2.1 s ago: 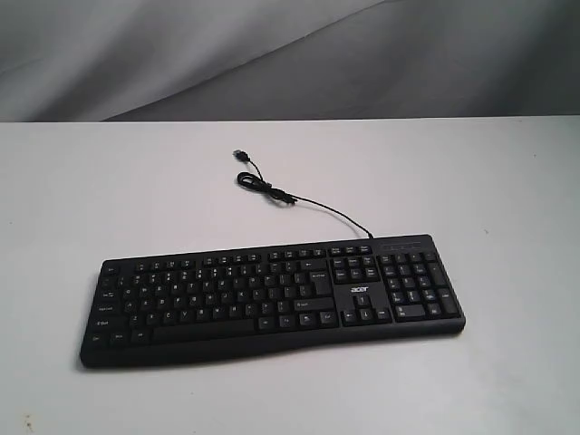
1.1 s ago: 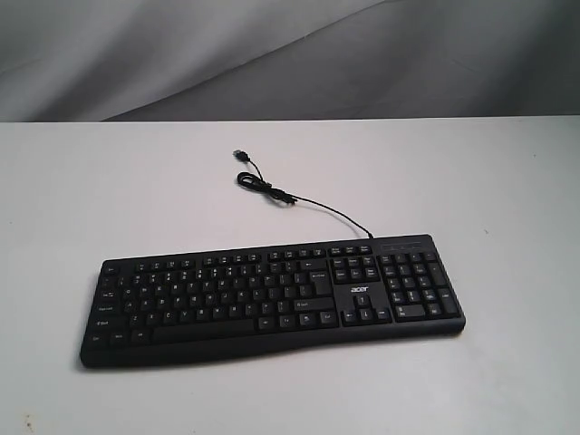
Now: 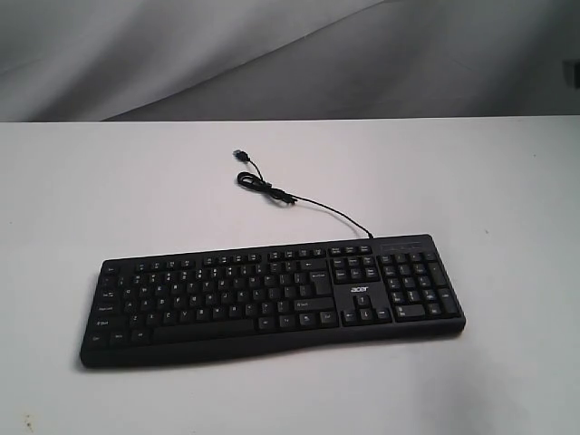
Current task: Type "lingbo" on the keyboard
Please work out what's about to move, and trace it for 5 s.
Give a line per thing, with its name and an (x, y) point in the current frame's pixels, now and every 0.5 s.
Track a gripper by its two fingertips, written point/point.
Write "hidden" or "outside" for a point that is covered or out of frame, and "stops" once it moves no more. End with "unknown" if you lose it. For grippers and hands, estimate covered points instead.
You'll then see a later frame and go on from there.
robot's right gripper: outside (474, 148)/(474, 148) (250, 222)/(250, 222) (244, 274)/(244, 274) (247, 289)/(247, 289) (250, 294)/(250, 294) (250, 290)/(250, 290) (251, 294)/(251, 294) (251, 294)/(251, 294) (233, 273)/(233, 273) (229, 277)/(229, 277)

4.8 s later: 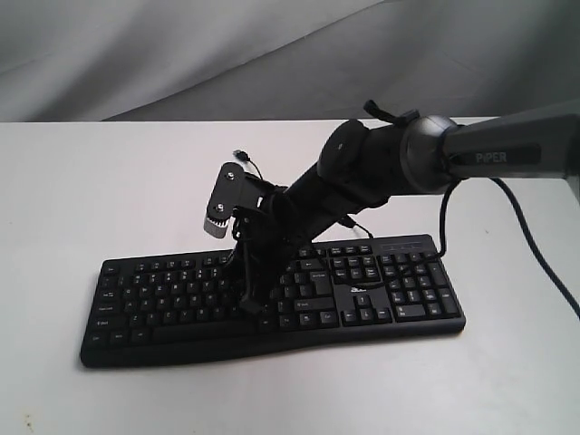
robot's right gripper: (229, 274)/(229, 274) (230, 279)/(230, 279) (223, 276)/(223, 276) (207, 309)/(207, 309) (210, 306)/(210, 306) (210, 310)/(210, 310) (209, 314)/(209, 314) (185, 290)/(185, 290) (182, 299)/(182, 299) (182, 296)/(182, 296) (186, 301)/(186, 301)

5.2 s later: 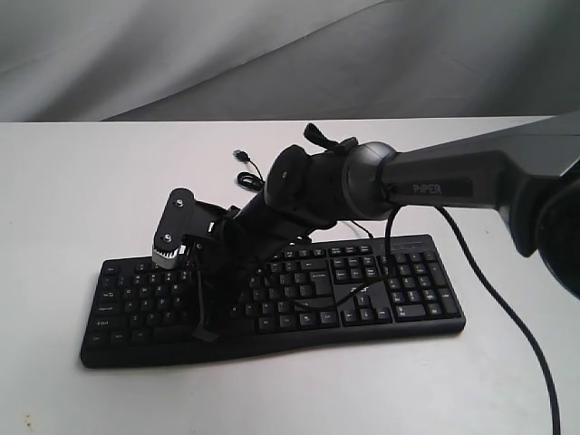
robot's right gripper: (186, 301)/(186, 301) (193, 313)/(193, 313) (194, 317)/(194, 317) (211, 279)/(211, 279) (239, 268)/(239, 268) (243, 270)/(243, 270) (245, 273)/(245, 273) (246, 278)/(246, 278) (244, 263)/(244, 263) (238, 120)/(238, 120) outside

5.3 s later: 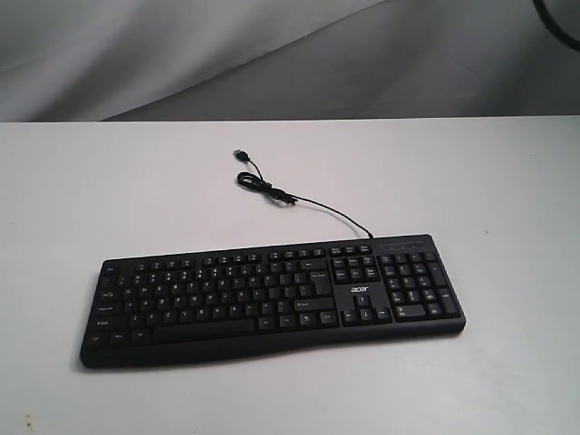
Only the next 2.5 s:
robot's right gripper: outside (547, 89)/(547, 89) outside outside outside outside

